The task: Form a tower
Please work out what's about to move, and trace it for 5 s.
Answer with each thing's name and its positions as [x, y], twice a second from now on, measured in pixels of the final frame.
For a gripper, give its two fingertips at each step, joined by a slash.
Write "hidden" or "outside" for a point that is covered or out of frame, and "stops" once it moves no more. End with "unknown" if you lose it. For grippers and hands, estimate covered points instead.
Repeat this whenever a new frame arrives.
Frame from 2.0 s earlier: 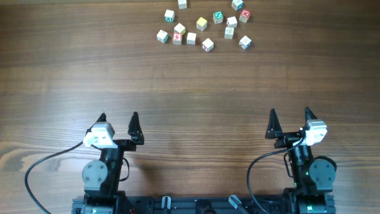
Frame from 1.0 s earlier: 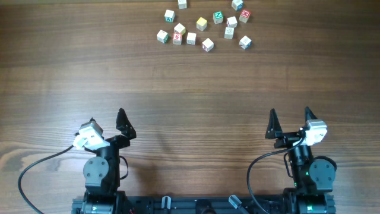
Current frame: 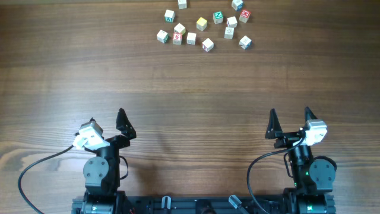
left gripper: [92, 118]/[121, 108] [88, 115]/[121, 108] [75, 83]/[115, 78] [87, 52]/[128, 49] [119, 34]/[156, 33] [152, 17]/[183, 17] [167, 28]/[193, 28] [169, 32]/[188, 33] [169, 25]/[182, 25] [166, 13]/[181, 13] [163, 27]/[188, 28]

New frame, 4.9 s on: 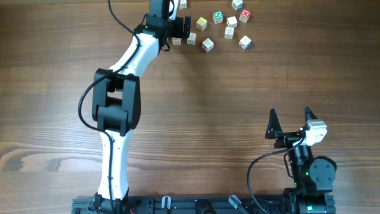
block with red 6: [176, 39] hidden [176, 39] hidden hidden hidden [181, 46] stops
left gripper: [162, 26]/[188, 26] [167, 32]/[188, 33] [168, 31]/[188, 32] [171, 33]/[185, 34] [164, 17]/[176, 18] [168, 22]/[180, 23] [175, 33]/[187, 35] [161, 15]/[175, 15] [116, 92]/[130, 92] [125, 101]/[138, 101] [130, 106]/[142, 106]

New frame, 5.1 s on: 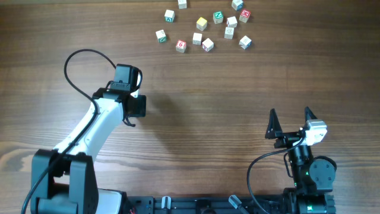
left gripper: [131, 106]/[143, 106] [133, 106]/[145, 106] [127, 105]/[153, 105] [112, 112]/[144, 112] [101, 118]/[137, 117] [101, 118]/[137, 117] [101, 118]/[137, 117] [101, 118]/[137, 117] [101, 118]/[137, 117] [101, 118]/[137, 117] [95, 116]/[129, 116]
right gripper: [273, 109]/[307, 107] [273, 109]/[307, 107] [273, 109]/[307, 107] [275, 108]/[309, 106] [275, 107]/[311, 105] [264, 89]/[299, 82] [239, 73]/[272, 74] [228, 39]/[258, 40] [218, 27]/[244, 29] [216, 29]/[237, 30] [212, 36]/[226, 35]

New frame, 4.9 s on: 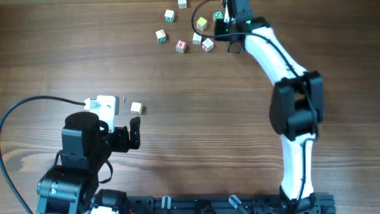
left gripper: [101, 118]/[137, 117] [72, 108]/[99, 110] [42, 99]/[61, 103] [32, 95]/[51, 98] [31, 94]/[50, 98] [31, 94]/[50, 98] [31, 94]/[50, 97] [32, 94]/[51, 97] [46, 84]/[66, 86] [102, 39]/[125, 38] [141, 22]/[165, 18]
right gripper: [219, 30]/[233, 30] [183, 59]/[196, 56] [147, 88]/[159, 82] [132, 104]/[143, 97] [131, 111]/[136, 99] [133, 111]/[137, 99] [135, 111]/[138, 99] [136, 107]/[143, 94] [158, 80]/[179, 66] [222, 49]/[246, 48] [259, 32]/[285, 38]

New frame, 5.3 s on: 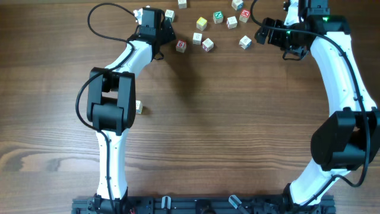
block with red U: [136, 106] [136, 106] [136, 106] [136, 106] [136, 106] hidden hidden hidden hidden hidden [132, 127]
left gripper: [150, 37]/[171, 30] [142, 59]/[160, 55] [134, 81]/[149, 80] [130, 98]/[142, 100] [133, 98]/[145, 101] [129, 103]/[141, 105] [129, 102]/[141, 103] [128, 102]/[140, 104] [128, 103]/[141, 104] stops

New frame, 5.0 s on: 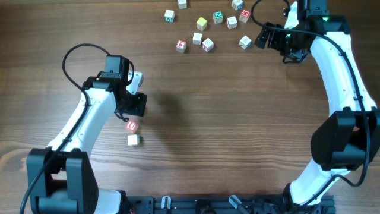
block with red U: [132, 127] [131, 130] hidden hidden hidden hidden hidden hidden [136, 106] stops
left gripper: [131, 105]/[143, 106] [112, 104]/[140, 104] [122, 127]/[140, 123] [122, 109]/[135, 106] [124, 105]/[136, 103] [126, 105]/[139, 106] [124, 106]/[143, 107] [121, 106]/[147, 109] [120, 124]/[147, 125] [123, 127]/[143, 127] [126, 129]/[139, 129]

